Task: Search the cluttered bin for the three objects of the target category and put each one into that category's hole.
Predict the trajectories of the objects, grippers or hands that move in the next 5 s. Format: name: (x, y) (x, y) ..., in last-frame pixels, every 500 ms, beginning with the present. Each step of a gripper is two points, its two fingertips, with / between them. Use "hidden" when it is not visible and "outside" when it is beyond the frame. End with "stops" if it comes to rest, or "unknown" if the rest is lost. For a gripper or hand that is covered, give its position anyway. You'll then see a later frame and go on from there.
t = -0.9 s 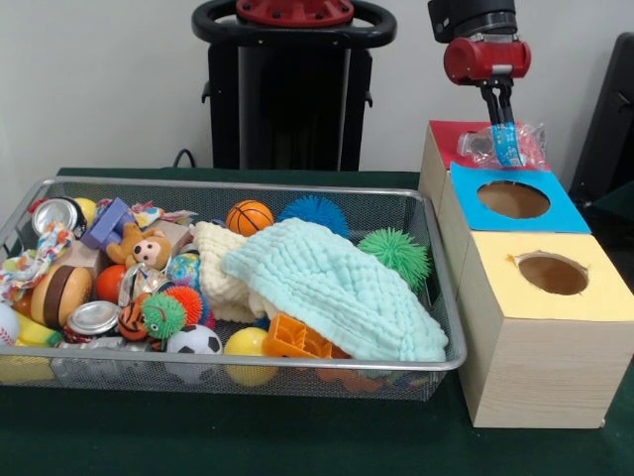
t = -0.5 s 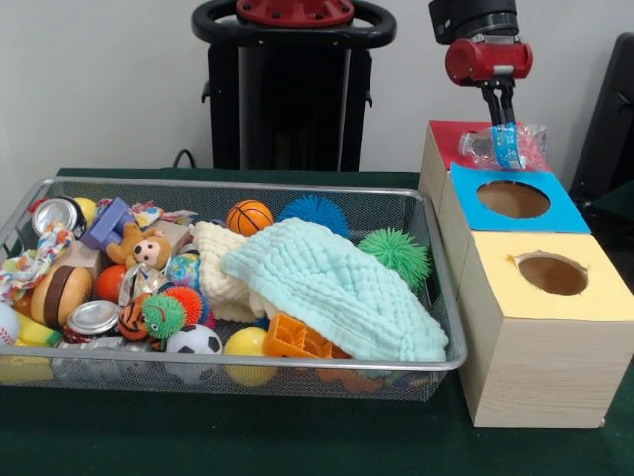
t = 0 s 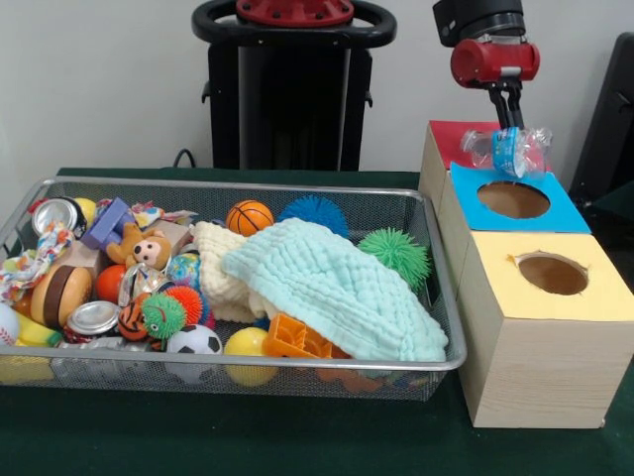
clear plastic bottle with blue label: (508, 151) (509, 154) (507, 156) (504, 158) (503, 163) (503, 170) (503, 173) (504, 173) (504, 174) (503, 175) hidden
gripper: (510, 137)/(510, 137) (512, 138)/(512, 138) (506, 137)/(506, 137) (501, 140)/(501, 140) stops

